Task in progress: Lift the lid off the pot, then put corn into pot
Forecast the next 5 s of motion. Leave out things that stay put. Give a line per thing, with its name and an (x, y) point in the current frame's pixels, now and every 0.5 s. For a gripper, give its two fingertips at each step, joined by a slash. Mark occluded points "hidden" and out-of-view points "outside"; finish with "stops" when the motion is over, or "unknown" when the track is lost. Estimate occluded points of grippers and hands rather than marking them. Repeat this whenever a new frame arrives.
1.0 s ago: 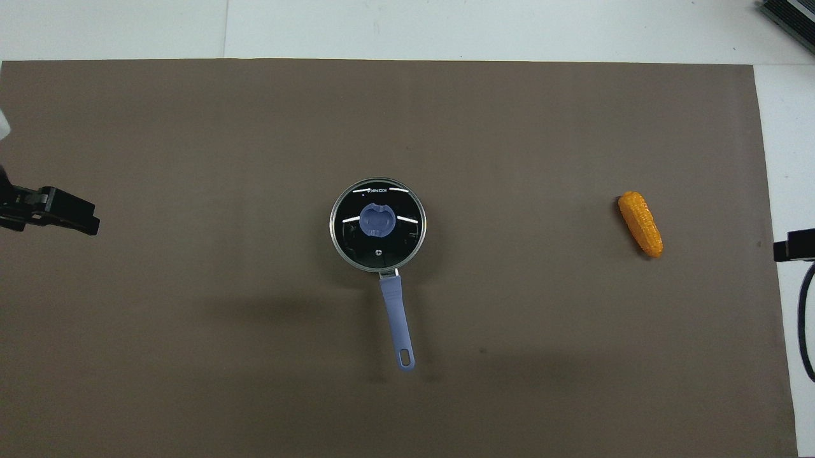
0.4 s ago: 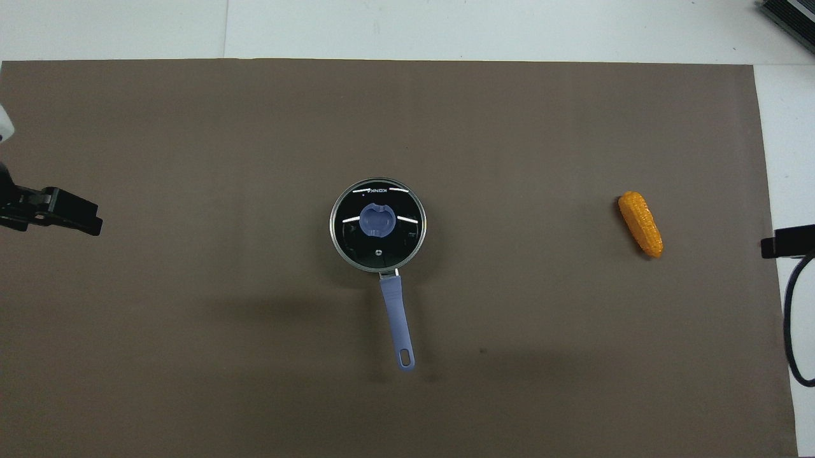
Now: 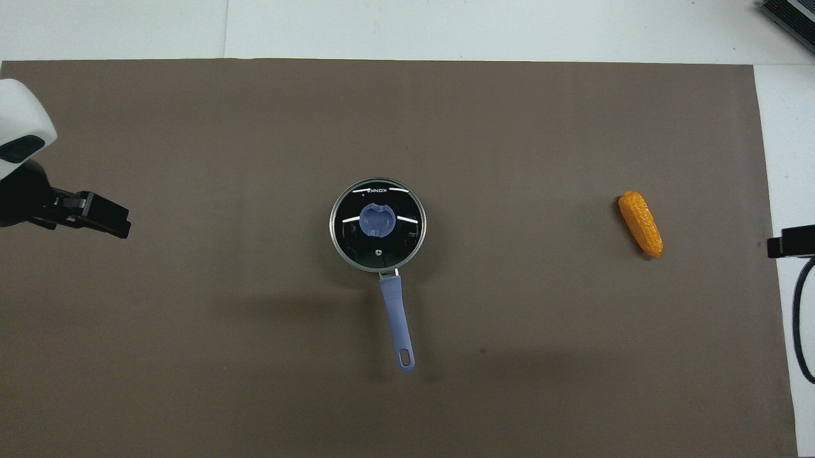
glass lid with blue knob: (377, 225) (377, 225) (377, 225) (377, 225) (377, 225) (377, 225) (377, 225) (357, 213) (303, 193) (198, 188) (133, 221)
yellow corn cob: (641, 224) (641, 224) (641, 224) (641, 224) (641, 224) (641, 224) (641, 224) (642, 223) (643, 217) (626, 202) (533, 201)
robot's left gripper: (121, 229)/(52, 221) (210, 231)/(143, 223) (296, 225)/(234, 221) (366, 221)/(311, 221) (397, 217)/(345, 219) (404, 221)/(353, 222) (394, 221)/(360, 222) (388, 217)/(352, 218) (317, 185)/(278, 189) (198, 178)/(158, 179) (130, 219)/(91, 219)
robot's right gripper: outside/(776, 248) outside/(779, 248) outside/(775, 248) outside/(752, 248) (746, 211)/(687, 221) (673, 186)/(630, 202) (652, 196)/(617, 217) (655, 203)/(623, 224) (644, 209)/(631, 218) (630, 188)/(614, 194) (534, 194)/(515, 197)

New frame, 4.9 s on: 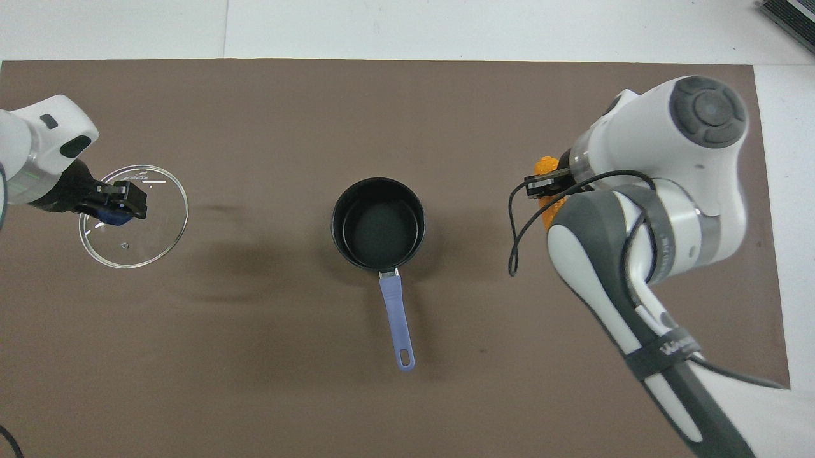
glass lid with blue knob: (134, 216) (129, 245) (150, 259) (159, 266) stops
yellow corn cob: (555, 197) (430, 217) (381, 225) stops
robot's left gripper: (138, 212)/(99, 212) (132, 242)/(96, 243) (157, 259)/(125, 259) (165, 258)/(118, 257) (162, 234)/(111, 235) (154, 219)/(96, 219) (124, 225)/(59, 224) (98, 234)/(27, 232) stops
robot's right gripper: (555, 188)/(536, 192) (438, 212)/(418, 213) (386, 220)/(368, 220) (384, 218)/(367, 218) (399, 213)/(357, 214) (481, 186)/(426, 183) (642, 194)/(573, 196) (795, 218)/(712, 211) outside/(748, 231) outside/(752, 233) outside/(764, 233)

